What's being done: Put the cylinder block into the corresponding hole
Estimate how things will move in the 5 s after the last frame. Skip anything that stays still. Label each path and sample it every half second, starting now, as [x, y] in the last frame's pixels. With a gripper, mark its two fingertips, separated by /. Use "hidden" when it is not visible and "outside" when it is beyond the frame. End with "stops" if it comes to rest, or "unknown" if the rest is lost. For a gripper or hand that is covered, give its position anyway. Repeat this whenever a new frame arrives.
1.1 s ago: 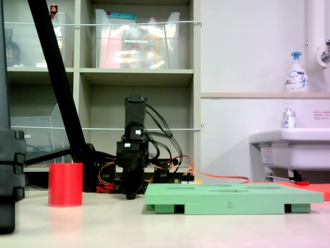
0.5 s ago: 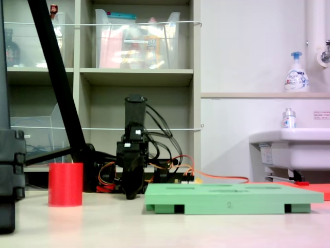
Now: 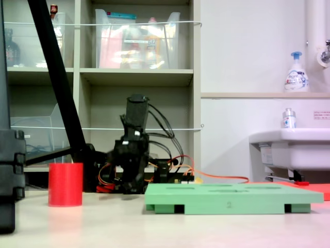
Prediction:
red cylinder block: [65, 184] [65, 184] [65, 184] [65, 184] [64, 185] [62, 185] [91, 131] [172, 126] [203, 151] [216, 166] [219, 174]
black robot gripper: [130, 191]/[124, 189] [117, 171]/[97, 168] [102, 157]/[71, 154] [78, 171]/[51, 166] [68, 176]/[45, 171] [70, 176]/[49, 172] [104, 121]/[72, 126] [192, 119]/[154, 122] [222, 144]/[191, 144] [234, 159]/[207, 159] [238, 168]/[212, 167]

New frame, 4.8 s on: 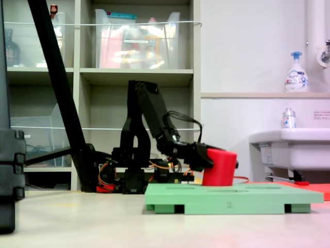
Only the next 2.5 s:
red cylinder block: [219, 171] [220, 178] [216, 182] stops
black robot gripper: [238, 165]/[212, 164] [238, 173]/[212, 171] [218, 163]/[202, 171] [206, 121]/[204, 122] [137, 191]/[133, 191] [136, 198]/[133, 198]

